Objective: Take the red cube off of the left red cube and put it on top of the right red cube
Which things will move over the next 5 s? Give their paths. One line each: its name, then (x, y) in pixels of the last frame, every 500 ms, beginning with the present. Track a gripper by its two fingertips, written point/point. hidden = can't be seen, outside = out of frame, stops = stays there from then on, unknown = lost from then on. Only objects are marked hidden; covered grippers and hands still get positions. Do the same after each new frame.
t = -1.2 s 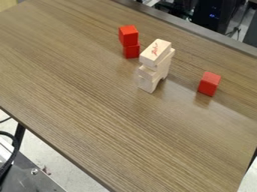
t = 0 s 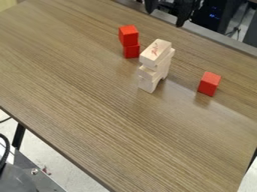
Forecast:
red cube: (128, 36) (128, 36) (128, 36) (128, 36) (128, 36) (128, 36) (129, 34) (141, 26) (189, 22) (214, 48) (213, 61)
black robot gripper: (149, 13)/(179, 26) (131, 20)/(162, 28) (123, 22)/(155, 26) (119, 23)/(150, 23) (115, 27)/(144, 25) (114, 35)/(140, 33) (117, 39)/(139, 37) (130, 30)/(151, 31) (176, 22)/(200, 30) (202, 48)/(225, 56) (202, 61)/(224, 69)

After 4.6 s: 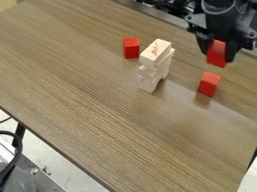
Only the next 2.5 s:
red cube: (217, 54) (213, 62) (214, 65) (212, 66) (214, 68) (215, 70)
black robot gripper: (205, 54)/(228, 62) (202, 62)/(225, 69) (202, 66)/(225, 72) (201, 67)/(223, 73) (202, 68)/(225, 75) (204, 70)/(227, 76)

